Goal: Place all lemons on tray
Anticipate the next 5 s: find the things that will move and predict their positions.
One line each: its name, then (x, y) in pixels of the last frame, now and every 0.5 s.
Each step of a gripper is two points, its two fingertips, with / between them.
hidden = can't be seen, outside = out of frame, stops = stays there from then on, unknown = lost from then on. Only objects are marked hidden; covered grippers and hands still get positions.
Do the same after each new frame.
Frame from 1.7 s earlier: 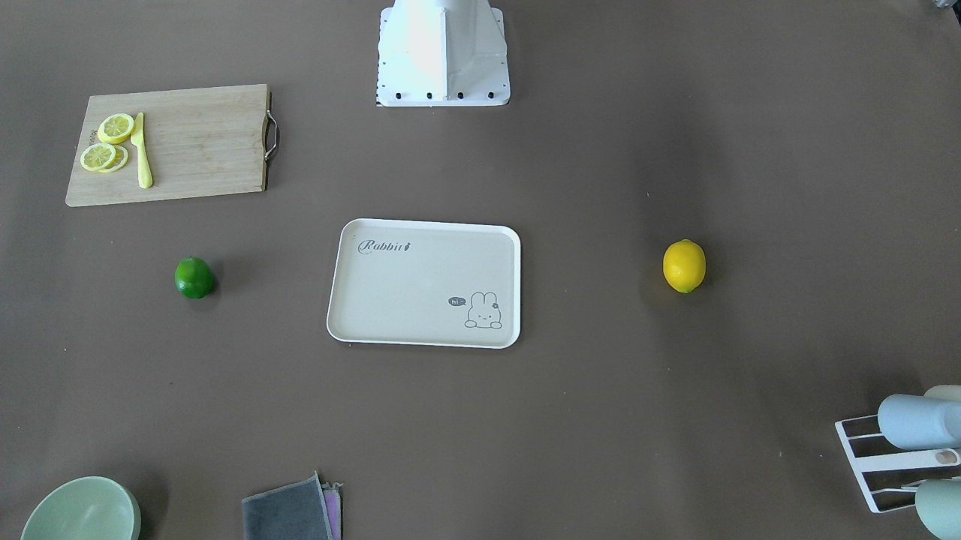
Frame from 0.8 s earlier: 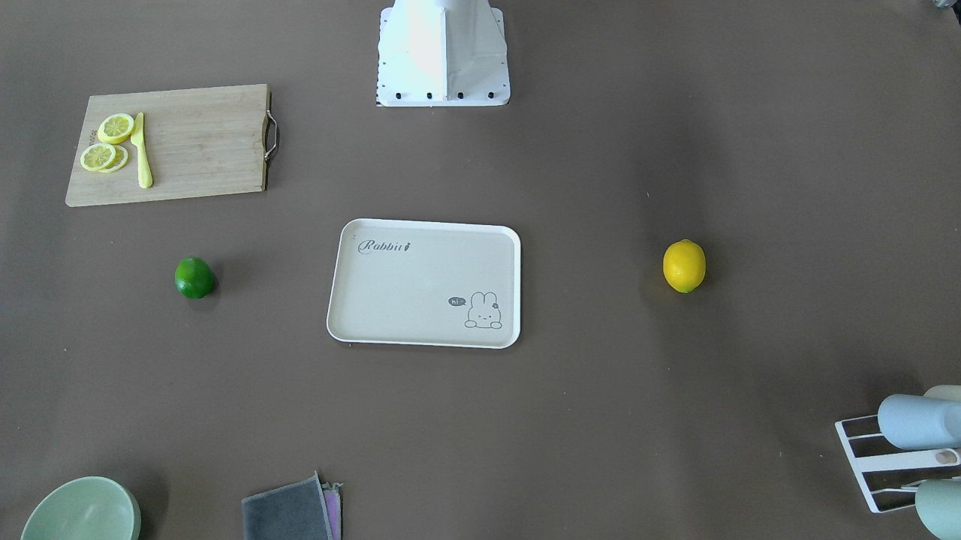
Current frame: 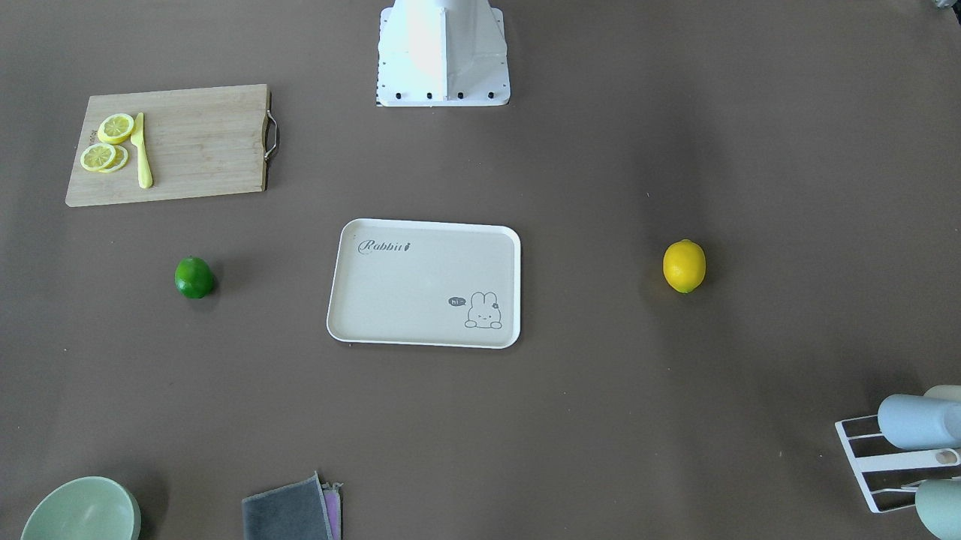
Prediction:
green lime: (194, 278) (194, 278) (194, 278) (194, 278) (194, 278) (194, 278) (194, 278) (195, 278) (195, 278) (200, 276) (222, 274)
robot's left gripper: outside outside outside outside outside outside/(941, 227) (956, 249)/(904, 242) (952, 251)/(900, 244) (950, 252)/(898, 245) (903, 267)/(852, 259) (792, 289)/(740, 281)
robot's right gripper: outside outside outside outside outside (93, 240)/(26, 261) (191, 263)/(133, 281) (219, 275)/(164, 292) (220, 278)/(182, 290) (223, 278)/(191, 289) (240, 275)/(208, 286)

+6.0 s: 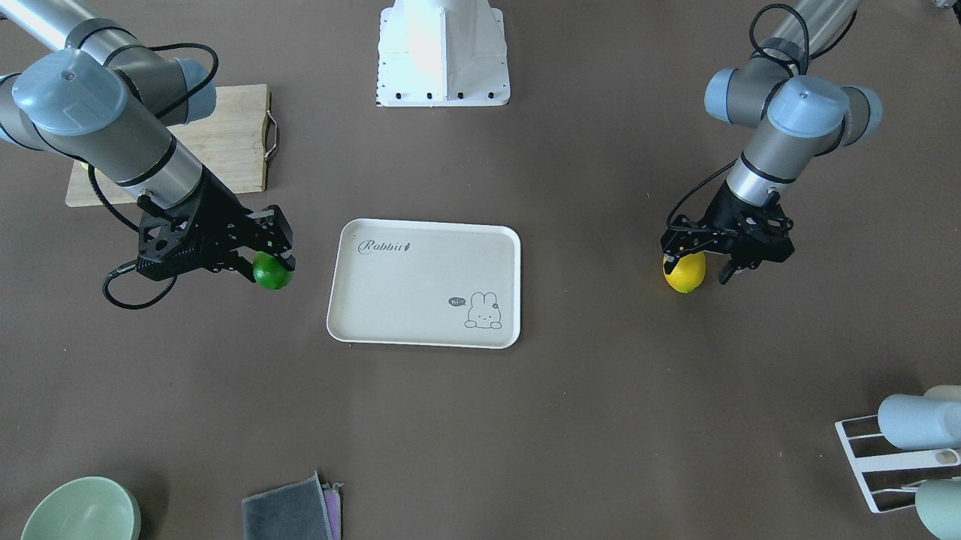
green lime: (272, 268) (286, 265) (300, 261) (325, 254) (345, 260) (362, 266) (369, 268) (376, 270) (379, 272) (371, 272) (371, 272)
yellow lemon: (685, 266) (684, 266) (683, 265) (676, 264) (630, 261) (584, 260) (546, 261) (508, 263) (479, 264) stops
robot's left gripper: (719, 282)/(669, 272) (721, 278)/(671, 269) (704, 272)/(656, 264) (693, 273)/(657, 266) (663, 267)/(625, 258) (594, 263)/(555, 256) (515, 257)/(476, 252) (492, 269)/(454, 266) (506, 266)/(452, 260) (645, 282)/(579, 272) (902, 283)/(825, 271)
robot's right gripper: (295, 270)/(262, 280) (319, 263)/(287, 273) (321, 262)/(289, 272) (345, 256)/(313, 266) (374, 257)/(344, 266) (383, 272)/(353, 280) (405, 272)/(354, 282) (386, 280)/(332, 289) (321, 288)/(263, 296) (153, 289)/(90, 307) outside

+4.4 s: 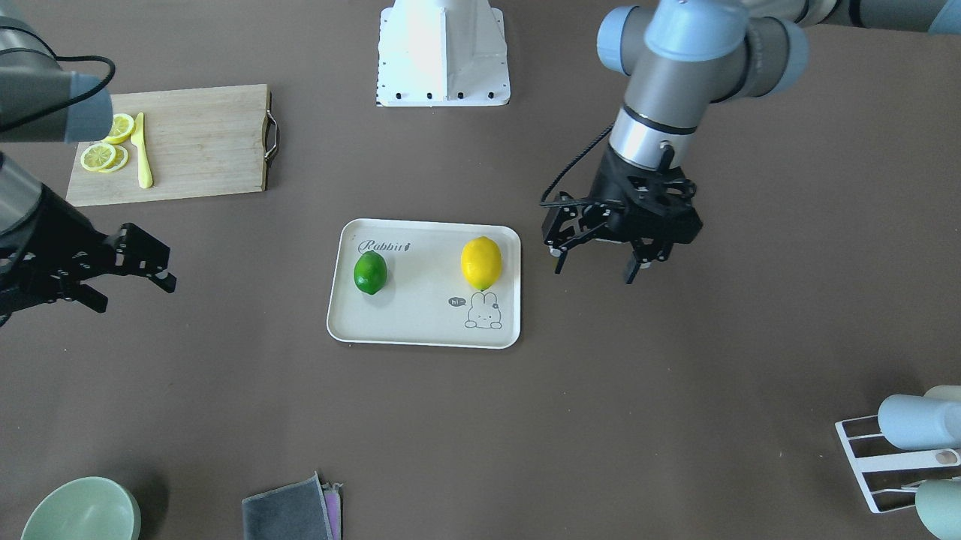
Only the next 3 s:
robot's left gripper: (622, 280)/(557, 271) (875, 286)/(799, 273) outside outside outside stops
robot's right gripper: (174, 290)/(111, 308) (11, 282)/outside outside outside outside outside outside

